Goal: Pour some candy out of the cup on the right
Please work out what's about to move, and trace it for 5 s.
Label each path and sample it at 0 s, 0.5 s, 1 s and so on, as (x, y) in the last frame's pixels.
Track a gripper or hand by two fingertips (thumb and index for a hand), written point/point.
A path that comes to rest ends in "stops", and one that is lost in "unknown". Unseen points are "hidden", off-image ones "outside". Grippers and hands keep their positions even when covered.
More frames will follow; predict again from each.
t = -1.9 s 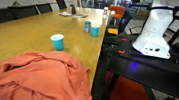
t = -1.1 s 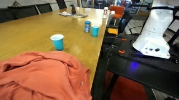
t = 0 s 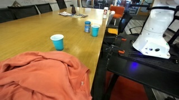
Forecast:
gripper: outside outside outside (109, 4)/(101, 4) (109, 8)/(102, 8) (110, 10)/(103, 10) (110, 16)/(104, 16) (107, 19)/(101, 20) (103, 21)/(97, 23) (102, 24)/(96, 25) (100, 27)/(97, 28)

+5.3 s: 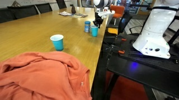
blue plastic cup: (95, 31) (92, 28) (85, 21) (82, 18) (82, 20) (81, 22) (80, 24) (80, 25) (79, 25) (79, 25) hidden
wrapped candies: hidden hidden (83, 16) (83, 18) (82, 20) (82, 23) (81, 25) (80, 25) (79, 25) (78, 26) hidden
gripper: (99, 28)/(97, 29) (96, 27)/(96, 27) (88, 19)/(88, 19) (85, 14)/(85, 14) (83, 20)/(83, 20) (83, 21)/(83, 21) (83, 22)/(82, 22) (81, 20)/(81, 21) (80, 21)/(80, 21) (80, 21)/(80, 21) (79, 19)/(79, 20)

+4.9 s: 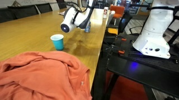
blue plastic cup: hidden hidden hidden hidden hidden (75, 26) (71, 22) (67, 17) (66, 15) (67, 17) (67, 18)
human hand: outside outside outside outside outside outside outside outside (173, 21)/(171, 24) (171, 23)/(169, 27) (170, 25)/(167, 29)
gripper: (79, 20)/(79, 20) (79, 18)/(79, 19) (78, 18)/(78, 18) (78, 17)/(78, 17) (78, 17)/(78, 17) (78, 22)/(78, 22) (73, 19)/(73, 19) (69, 13)/(69, 13) (70, 14)/(70, 14) (72, 15)/(71, 15) (72, 17)/(71, 17)

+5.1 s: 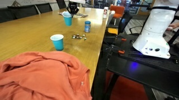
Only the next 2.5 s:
blue plastic cup: (67, 18) (68, 20) (70, 20) (71, 23) (73, 27) (73, 28)
gripper: (72, 18)/(72, 18) (72, 20)/(72, 20) (74, 19)/(74, 19) (77, 23)/(76, 23) (77, 26)/(76, 26) (77, 25)/(73, 24)

